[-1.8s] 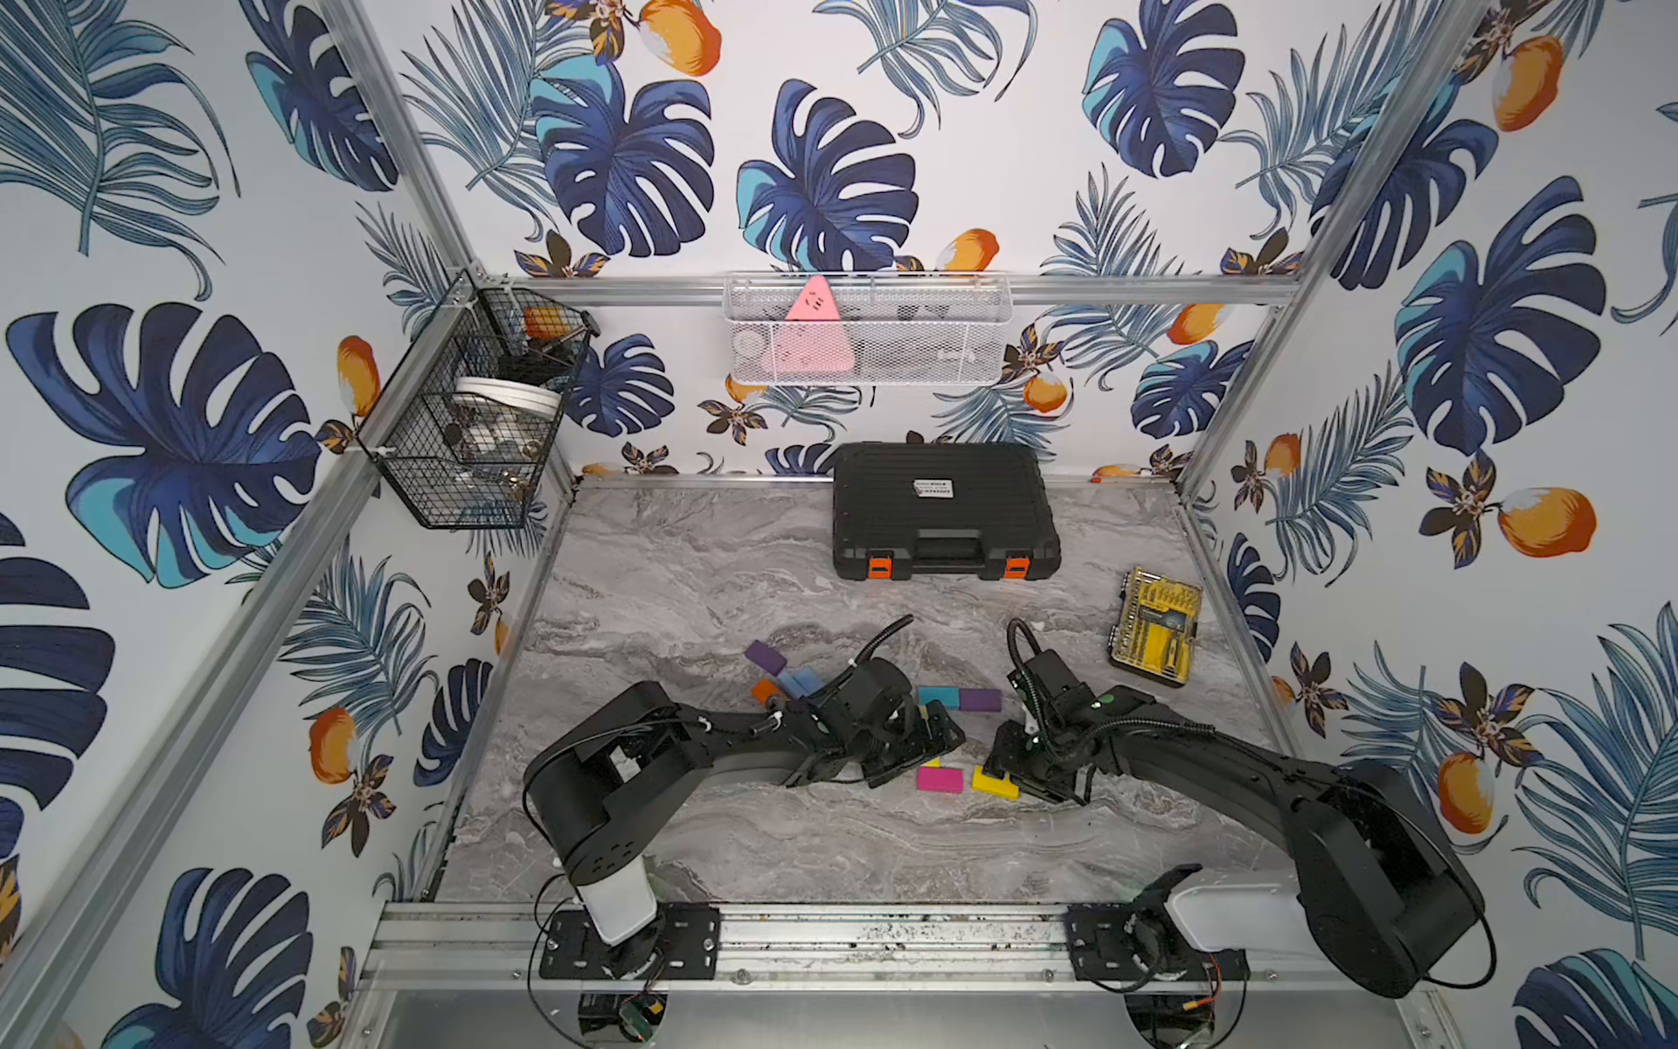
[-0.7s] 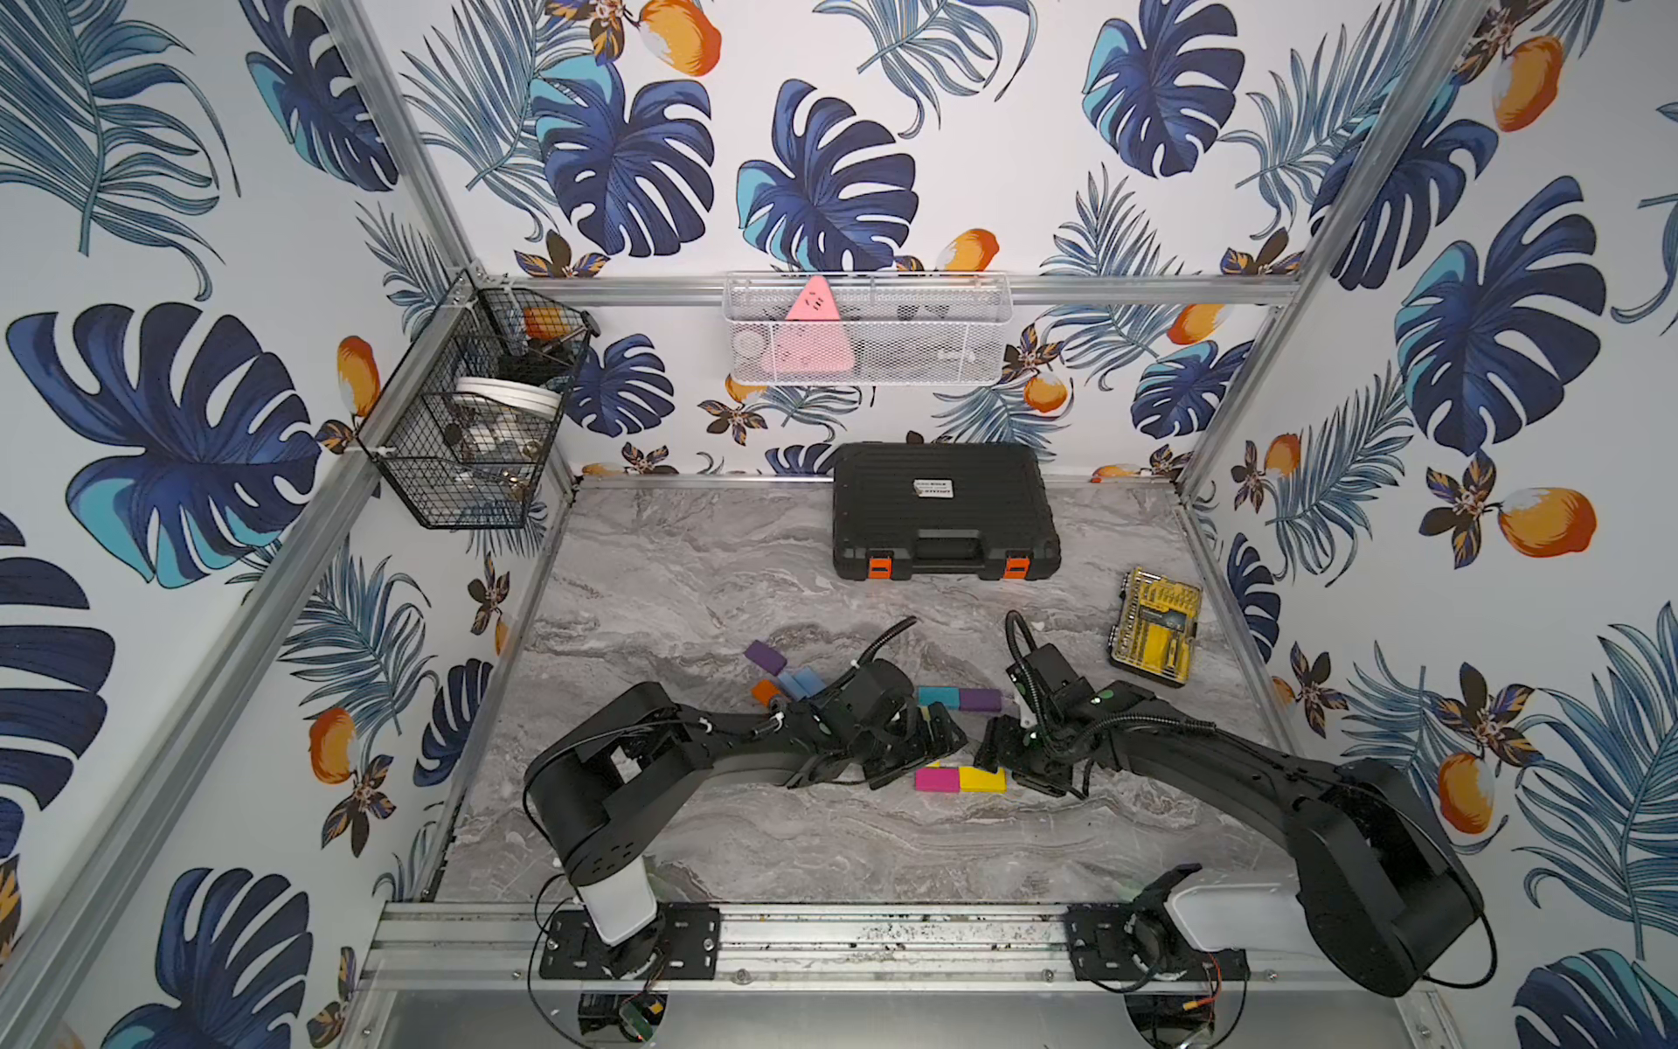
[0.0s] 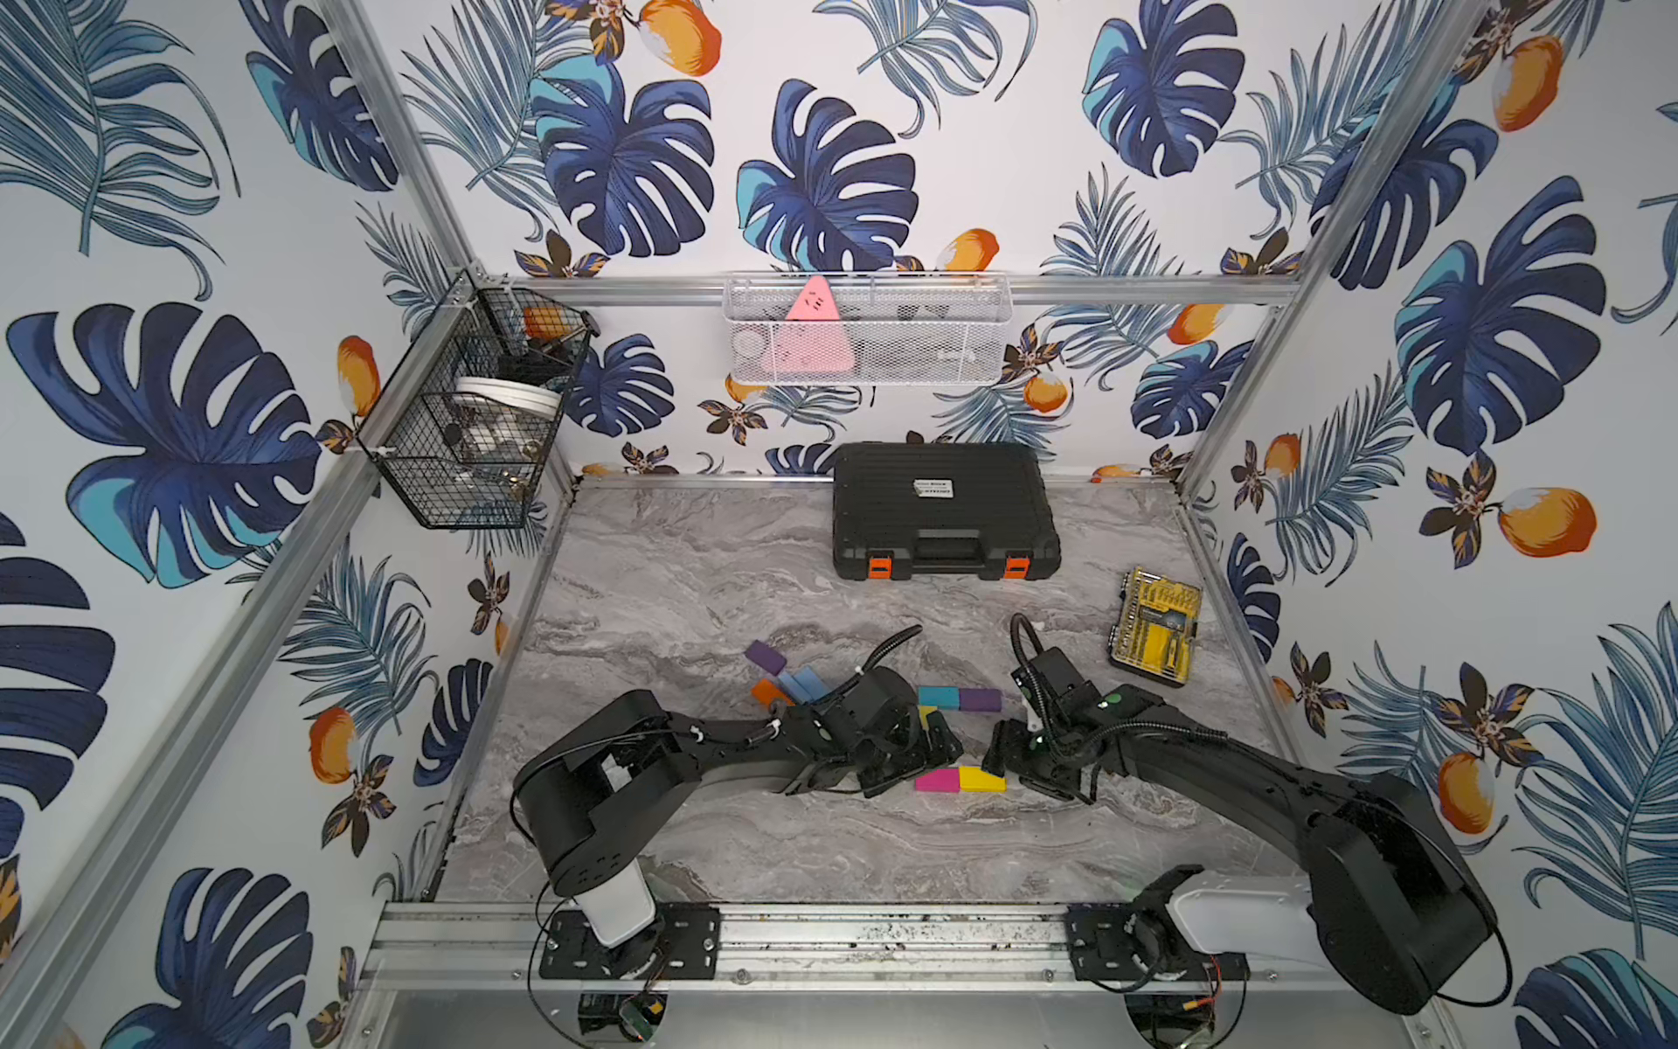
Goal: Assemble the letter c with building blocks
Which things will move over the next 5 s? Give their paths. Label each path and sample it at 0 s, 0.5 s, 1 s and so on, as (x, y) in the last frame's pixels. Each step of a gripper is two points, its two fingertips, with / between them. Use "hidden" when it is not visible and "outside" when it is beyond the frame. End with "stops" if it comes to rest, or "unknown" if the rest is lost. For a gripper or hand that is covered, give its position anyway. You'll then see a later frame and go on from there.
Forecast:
left gripper: (960, 745)/(920, 771) (970, 750)/(931, 776) (944, 719)/(913, 746) (884, 667)/(853, 698) (864, 658)/(831, 689) (862, 660)/(828, 692) (861, 663)/(827, 695) (860, 666)/(826, 698) (860, 659)/(824, 692) (843, 646)/(806, 683) (761, 610)/(718, 662)
right gripper: (983, 766)/(1020, 787) (986, 766)/(1023, 787) (973, 764)/(983, 789) (941, 778)/(950, 821) (925, 779)/(938, 825) (922, 777)/(935, 823) (921, 776)/(934, 822) (920, 774)/(933, 821) (916, 761)/(928, 808) (898, 738)/(908, 785) (827, 678)/(835, 721)

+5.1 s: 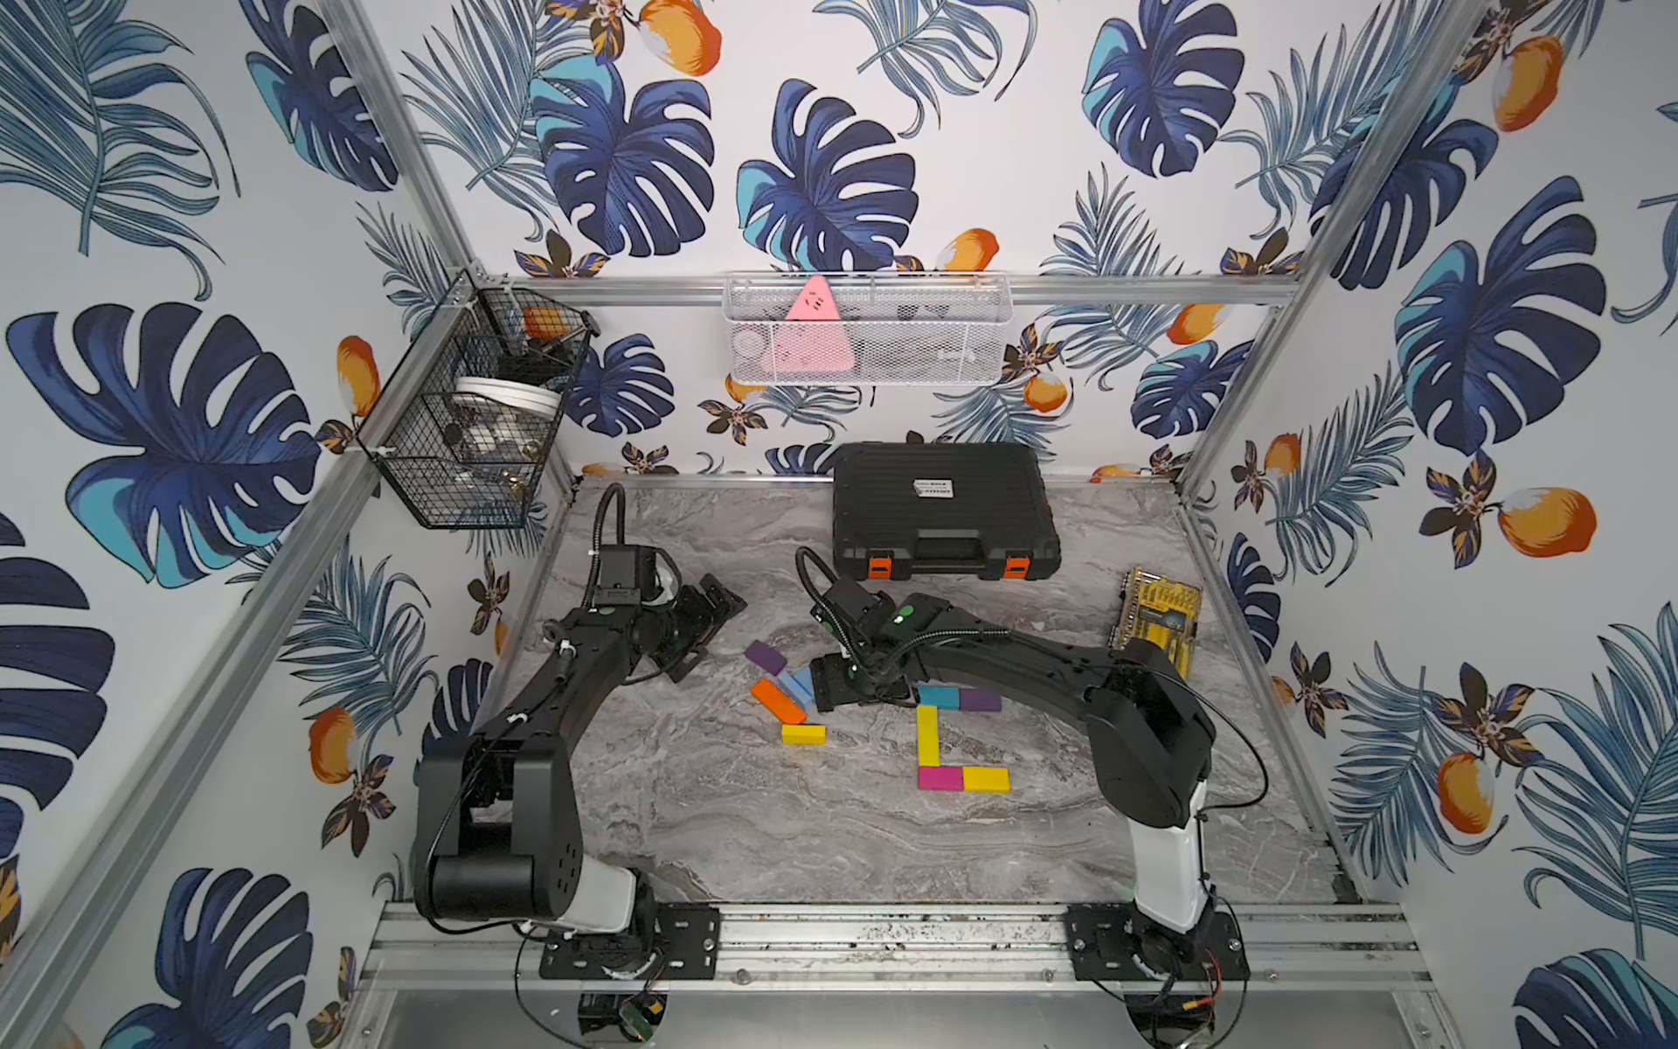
long orange block: (779, 703) (779, 703) (779, 703) (774, 705) (750, 713) stops
light blue block: (794, 687) (794, 687) (794, 687) (790, 690) (768, 703) (768, 703) (753, 705) stops
light blue block: (815, 687) hidden hidden hidden (787, 713) (787, 713) (784, 713) (810, 715) hidden hidden hidden
left gripper: (745, 603)/(700, 658) (745, 605)/(702, 661) (746, 607)/(704, 664) (746, 607)/(705, 665) (742, 601)/(703, 658) (742, 601)/(703, 658) (737, 603)/(705, 661) (739, 603)/(707, 661) (756, 605)/(721, 663) (767, 606)/(730, 661) (773, 607)/(737, 661)
right gripper: (813, 666)/(821, 708) (802, 664)/(810, 705) (790, 662)/(800, 702) (776, 663)/(787, 703) (752, 677)/(760, 716) (768, 669)/(779, 708) (756, 671)/(764, 711) (777, 682)/(791, 719) (804, 680)/(822, 717) (814, 688)/(835, 726) (827, 675)/(846, 716)

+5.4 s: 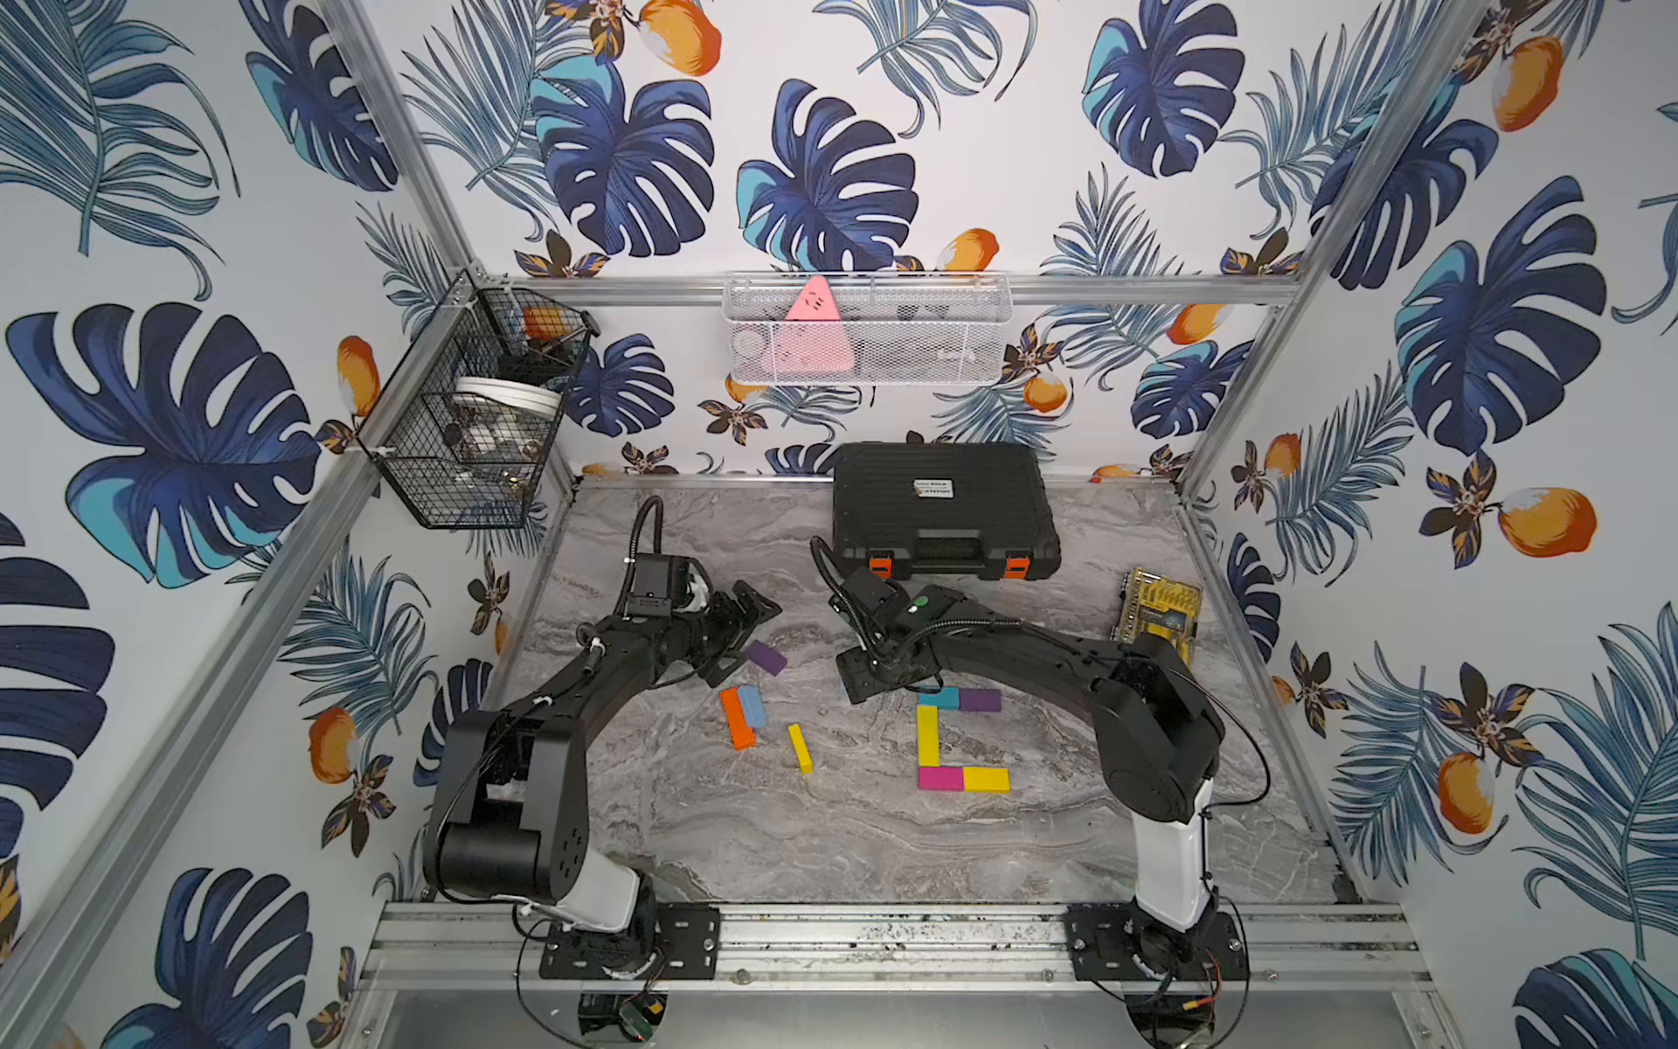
short yellow block: (800, 747) (800, 748) (800, 750) hidden hidden hidden hidden hidden (813, 691) stops
left gripper: (779, 608)/(742, 661) (733, 590)/(701, 648) (708, 586)/(684, 646) (708, 588)/(688, 648) (715, 591)/(690, 649) (728, 595)/(698, 653) (755, 605)/(724, 662) (755, 603)/(724, 658) (764, 606)/(731, 661) (783, 613)/(746, 666) (798, 618)/(762, 669)
right gripper: (839, 661)/(855, 703) (787, 703)/(803, 744) (765, 715)/(788, 752) (767, 697)/(792, 732) (784, 696)/(807, 732) (799, 697)/(819, 734) (803, 700)/(817, 742) (796, 681)/(797, 722) (806, 651)/(802, 689) (829, 637)/(831, 675) (844, 635)/(853, 674)

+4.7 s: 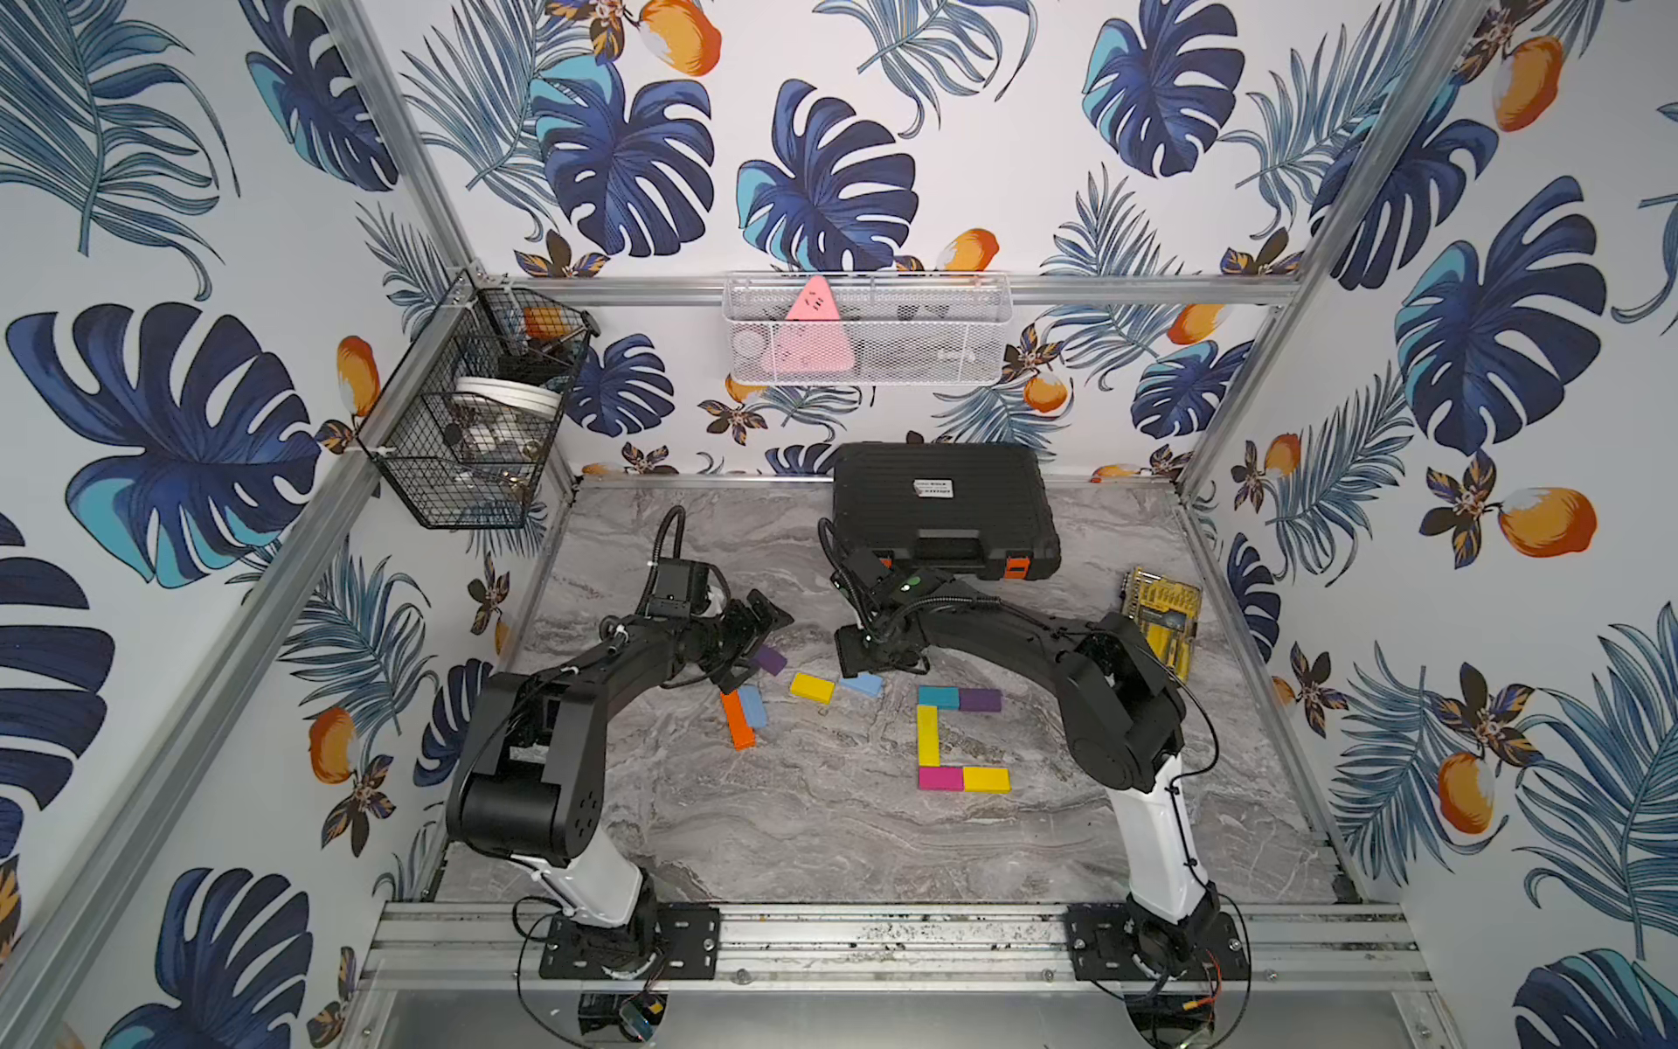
left gripper: (792, 616)/(752, 669) (803, 618)/(768, 669) (810, 622)/(779, 670) (816, 628)/(779, 678) (821, 635)/(782, 682) (824, 635)/(784, 683) (825, 639)/(786, 686) (829, 643)/(789, 690) (835, 646)/(793, 693) stops

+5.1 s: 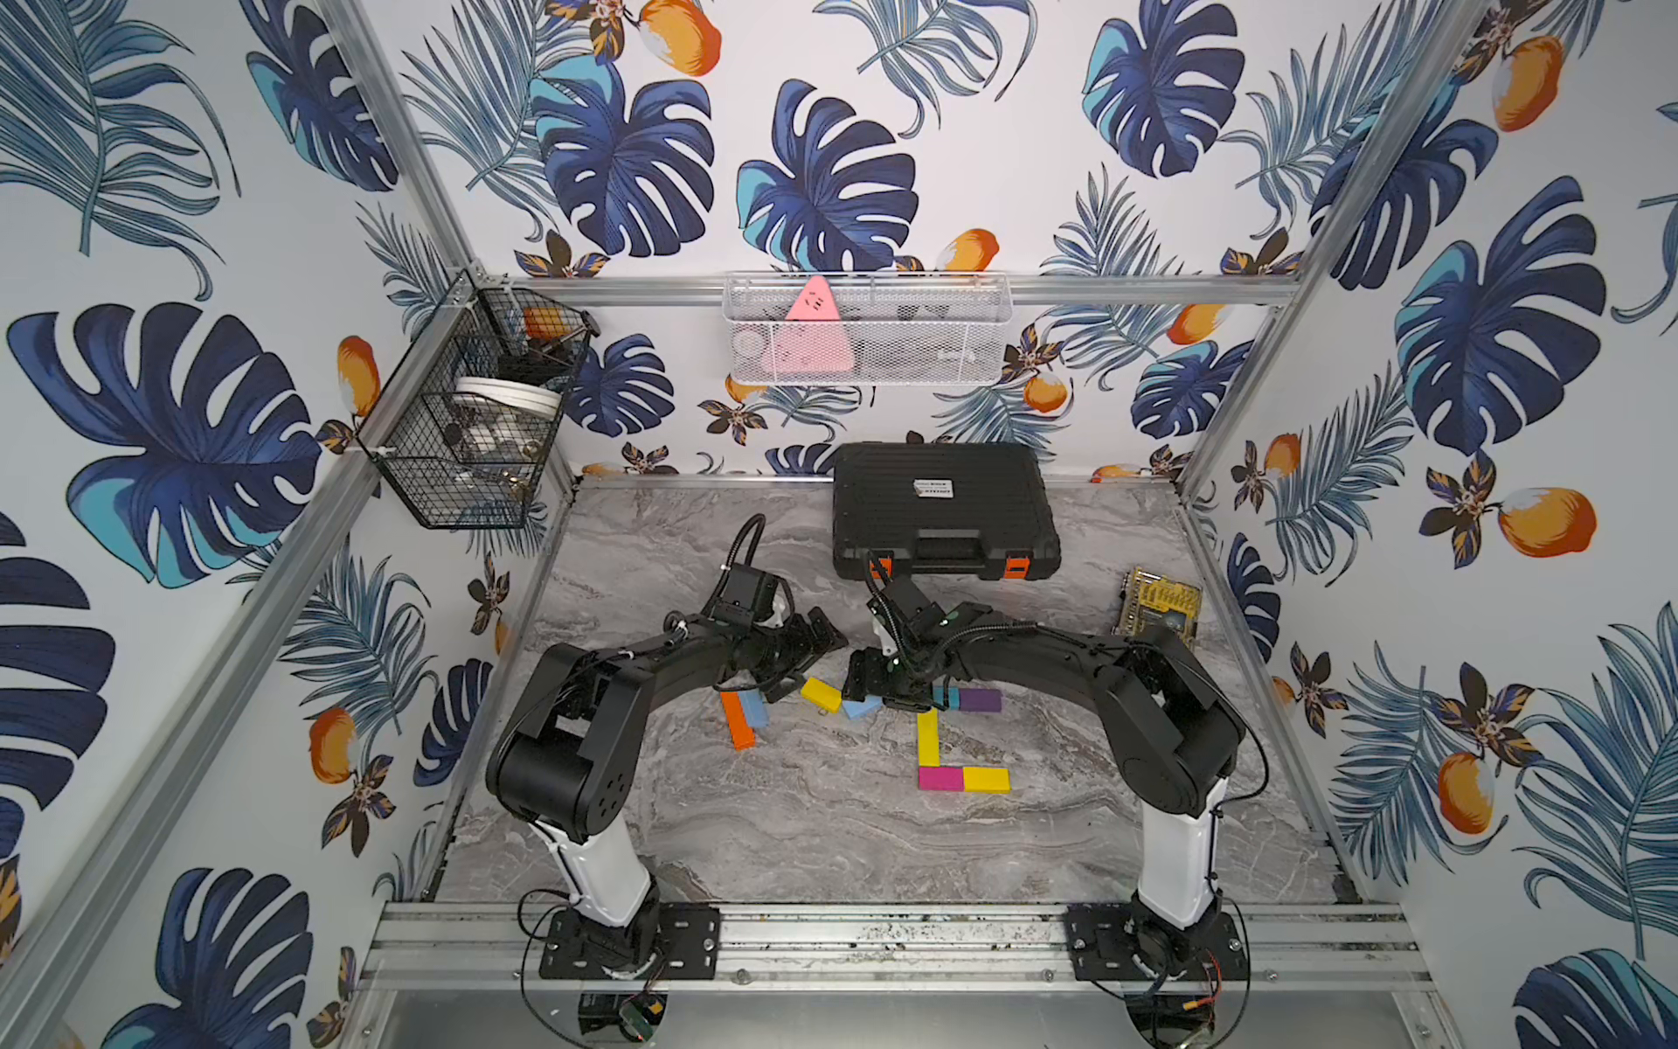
left gripper: (844, 640)/(800, 684) (842, 643)/(797, 690) (829, 647)/(792, 695) (802, 626)/(765, 680) (800, 627)/(763, 679) (805, 629)/(765, 682) (814, 636)/(777, 686) (817, 636)/(780, 685) (820, 640)/(784, 687) (815, 634)/(779, 683) (809, 628)/(775, 678)
right gripper: (855, 658)/(844, 698) (849, 671)/(855, 713) (842, 703)/(857, 745) (839, 708)/(855, 750) (832, 693)/(845, 733) (841, 673)/(852, 715) (851, 661)/(854, 702) (845, 661)/(844, 701) (847, 663)/(842, 703) (846, 655)/(846, 694) (845, 645)/(851, 684)

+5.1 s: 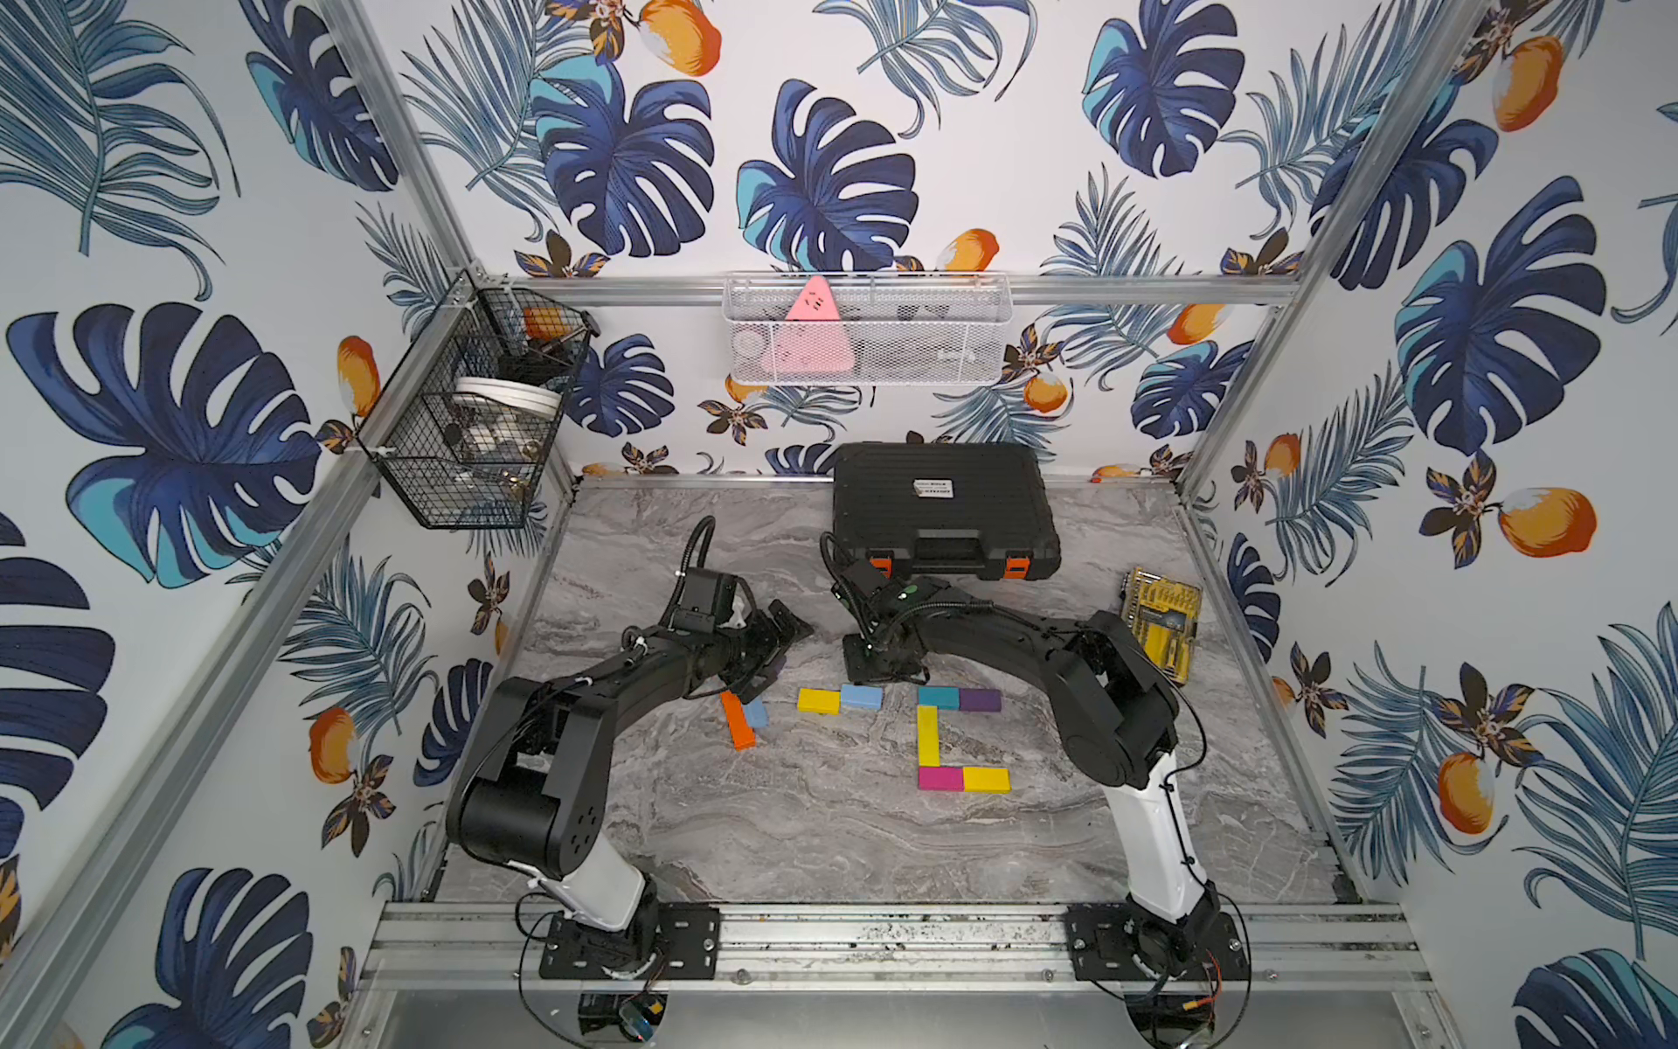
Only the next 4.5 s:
left gripper: (808, 627)/(773, 677) (808, 627)/(773, 677) (817, 634)/(780, 684) (832, 647)/(790, 697) (835, 654)/(793, 704) (840, 657)/(798, 705) (843, 657)/(801, 704) (827, 643)/(787, 688) (779, 627)/(743, 666) (713, 628)/(673, 678)
right gripper: (844, 643)/(852, 682) (845, 647)/(853, 686) (852, 649)/(858, 689) (865, 651)/(866, 693) (861, 655)/(861, 697) (856, 659)/(855, 701) (855, 660)/(852, 702) (840, 665)/(838, 708) (792, 692)/(794, 738) (736, 729)/(743, 774)

